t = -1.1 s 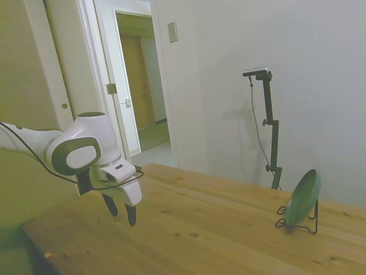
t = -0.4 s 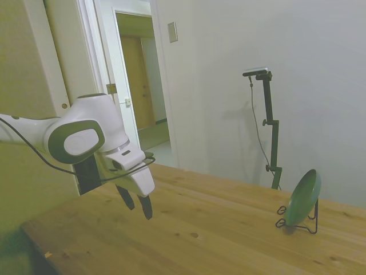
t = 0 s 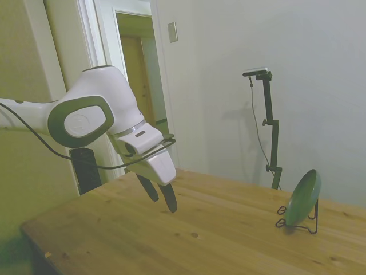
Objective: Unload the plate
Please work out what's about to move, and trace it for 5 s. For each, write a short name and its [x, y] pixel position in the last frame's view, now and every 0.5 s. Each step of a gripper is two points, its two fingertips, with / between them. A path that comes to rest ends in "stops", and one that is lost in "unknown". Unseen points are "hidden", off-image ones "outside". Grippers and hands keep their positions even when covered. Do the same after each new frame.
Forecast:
gripper: [171, 211]/[154, 201] [209, 202]/[190, 194] [274, 180]/[249, 174] [299, 166]/[273, 159] [323, 169]/[295, 161] [325, 182]/[298, 174] [331, 187]/[304, 182] [330, 184]/[303, 182] [331, 189]/[309, 187] [325, 189]/[316, 188] [322, 186]/[321, 186]

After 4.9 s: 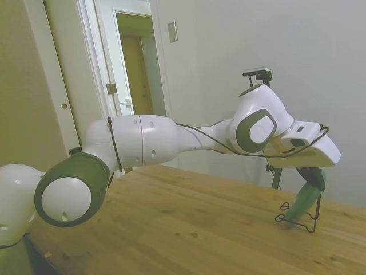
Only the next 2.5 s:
green plate: [305, 197] [284, 166] [227, 151] [208, 181] [208, 209] [210, 215]
gripper: [322, 187]/[321, 187] [304, 158]/[304, 158] [247, 137]/[247, 137] [222, 176]/[222, 176] [226, 210]/[226, 210] [232, 222]/[232, 222]

